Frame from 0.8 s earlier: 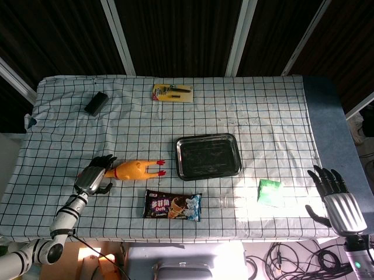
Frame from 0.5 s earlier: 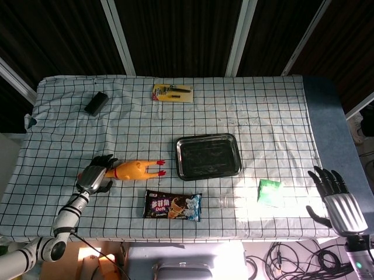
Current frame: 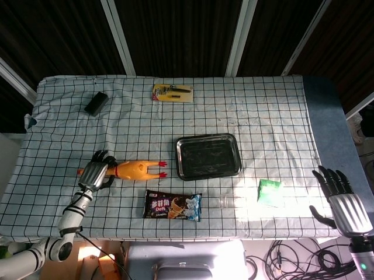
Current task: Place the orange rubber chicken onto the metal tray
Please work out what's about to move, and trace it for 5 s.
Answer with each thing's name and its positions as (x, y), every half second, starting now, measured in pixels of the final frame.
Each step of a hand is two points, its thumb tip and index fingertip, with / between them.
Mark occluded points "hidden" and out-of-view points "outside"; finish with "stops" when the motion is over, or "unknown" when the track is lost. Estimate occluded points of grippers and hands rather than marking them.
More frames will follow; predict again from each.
orange rubber chicken: (128, 170) (139, 172) (152, 174) (168, 174) (168, 173) (167, 173) stops
left robot hand: (113, 176)/(116, 163) (123, 177)/(126, 164) (135, 178)/(138, 166) (151, 177)/(155, 164) stops
right robot hand: (310, 206)/(313, 170) (286, 205)/(284, 169) (258, 200)/(252, 164) (216, 183)/(209, 148) (179, 189)/(169, 157) (175, 182)/(170, 160) (178, 186)/(170, 156) (180, 189)/(170, 154) (179, 185)/(172, 158) (178, 186)/(170, 156) (177, 188)/(167, 157)

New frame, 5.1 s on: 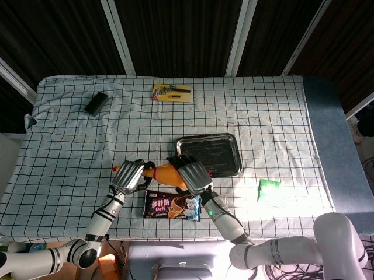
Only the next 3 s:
orange rubber chicken: (166, 174) (164, 174) (176, 168) (205, 155) (214, 154) (220, 154) (221, 154)
left robot hand: (150, 177)/(154, 164) (149, 176)/(153, 163) (139, 172)/(145, 145) (118, 170)/(121, 141) (112, 170)/(115, 141) (106, 171)/(108, 141) (101, 172)/(102, 142)
right robot hand: (176, 188)/(167, 158) (172, 185)/(167, 162) (184, 180)/(181, 156) (212, 168)/(211, 144) (222, 168)/(219, 141) (230, 167)/(225, 138) (232, 166)/(227, 135)

